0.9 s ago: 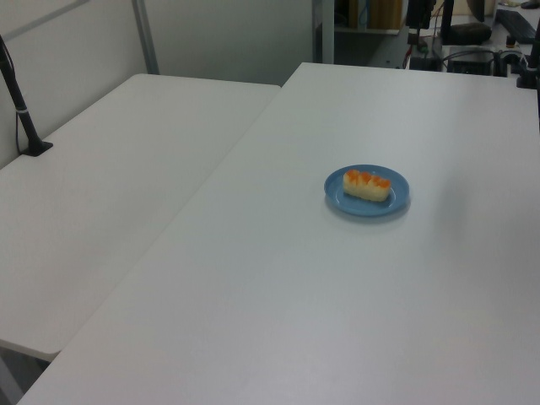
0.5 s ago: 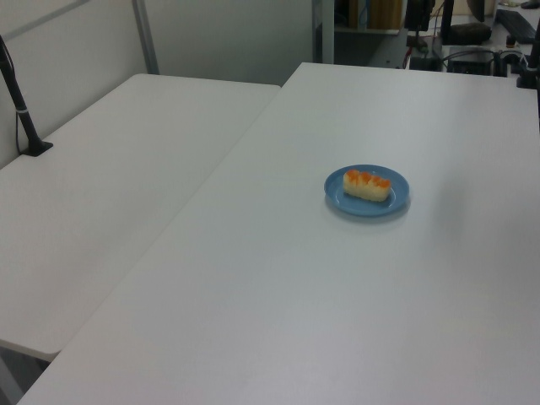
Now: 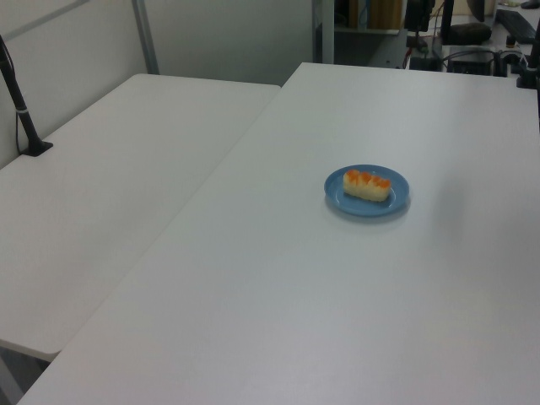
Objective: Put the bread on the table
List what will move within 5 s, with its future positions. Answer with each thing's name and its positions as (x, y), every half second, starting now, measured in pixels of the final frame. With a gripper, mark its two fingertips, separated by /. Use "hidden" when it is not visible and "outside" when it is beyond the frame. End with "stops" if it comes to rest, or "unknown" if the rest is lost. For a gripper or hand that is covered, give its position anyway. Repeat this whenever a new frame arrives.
yellow bread with orange top: (367, 186) (367, 186) (367, 186) (367, 186) (367, 186) (365, 185) (356, 200) (354, 242) (354, 251) stops
gripper: (423, 32)/(412, 47) (421, 39)/(411, 54) (393, 88)/(384, 105) (369, 144)/(354, 161) (364, 175)/(346, 193) (356, 183)/(347, 192) (343, 193)/(337, 199) (341, 241)/(334, 249) (344, 245)/(332, 260) (347, 240)/(329, 262) (355, 191)/(332, 214)

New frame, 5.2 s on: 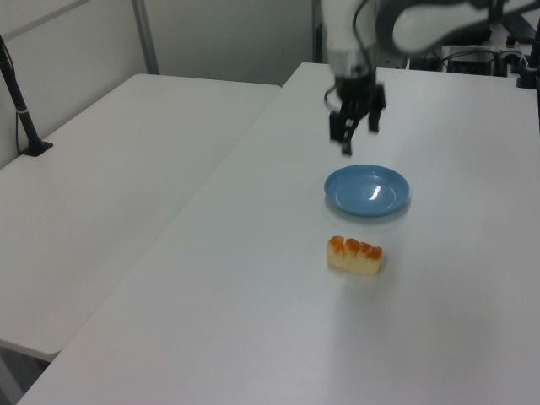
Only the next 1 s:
gripper: (373, 136)/(348, 157) (439, 38)/(415, 56) (439, 24)/(422, 39)

